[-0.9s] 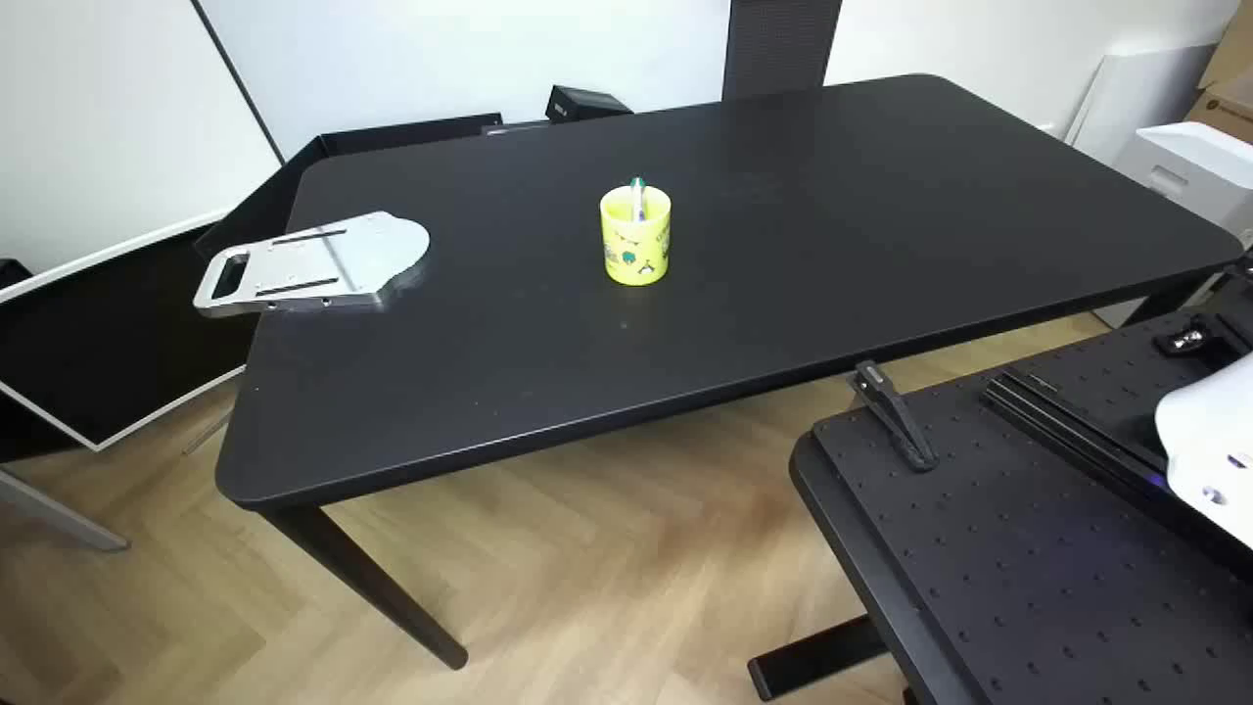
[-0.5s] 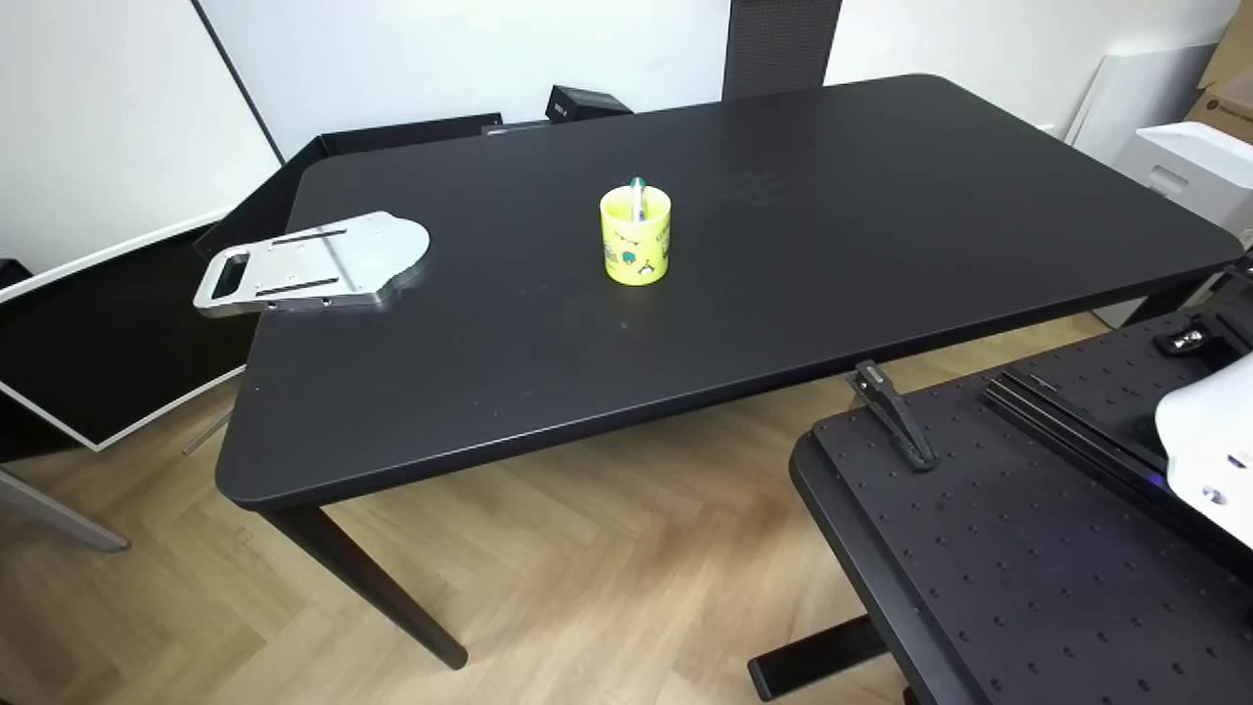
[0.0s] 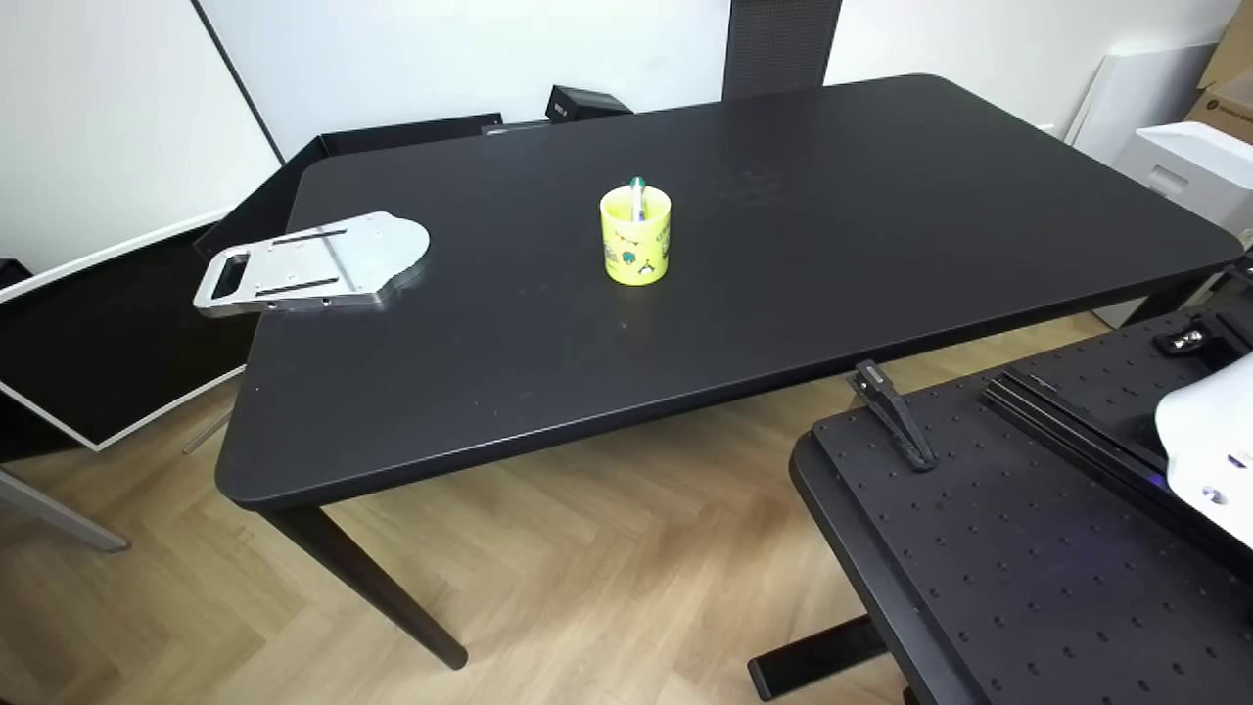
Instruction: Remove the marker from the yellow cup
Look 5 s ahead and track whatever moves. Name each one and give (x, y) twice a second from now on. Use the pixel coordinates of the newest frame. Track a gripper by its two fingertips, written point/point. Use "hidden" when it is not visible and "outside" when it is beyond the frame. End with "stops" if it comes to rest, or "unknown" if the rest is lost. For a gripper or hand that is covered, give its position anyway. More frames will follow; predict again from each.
gripper: outside outside outside outside outside outside (739, 3)/outside (694, 46)/(622, 28) (680, 92)/(609, 85) (675, 114)/(605, 112) (664, 136)/(594, 137)

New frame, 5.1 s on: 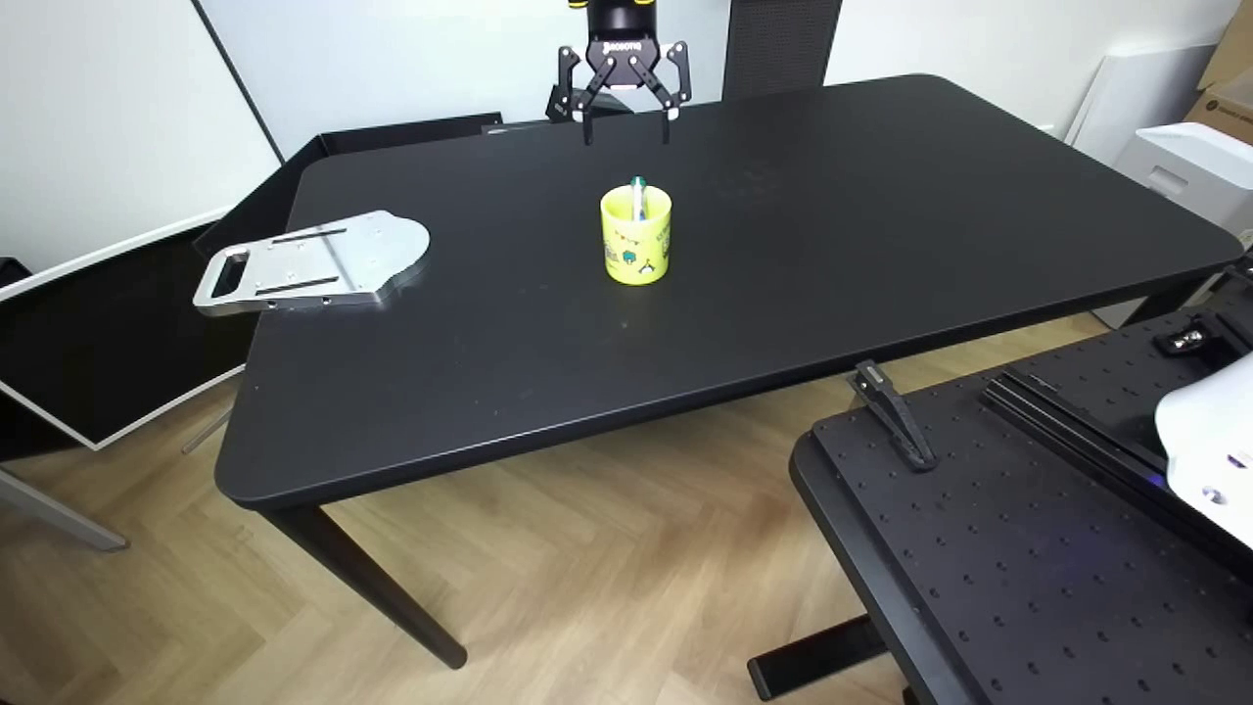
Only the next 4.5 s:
white marker with green cap: (638, 225) (638, 225) (638, 225) (638, 225) (637, 225) (626, 211) (613, 158) (620, 74) (665, 69) (718, 116)
gripper: (662, 141)/(593, 142) (660, 154)/(591, 155) (661, 162)/(593, 164) (663, 171)/(596, 173) (646, 180)/(610, 181) (636, 178)/(621, 178) (611, 110)/(595, 109) (625, 21)/(609, 19) (675, 19)/(660, 17) (728, 78)/(715, 76)

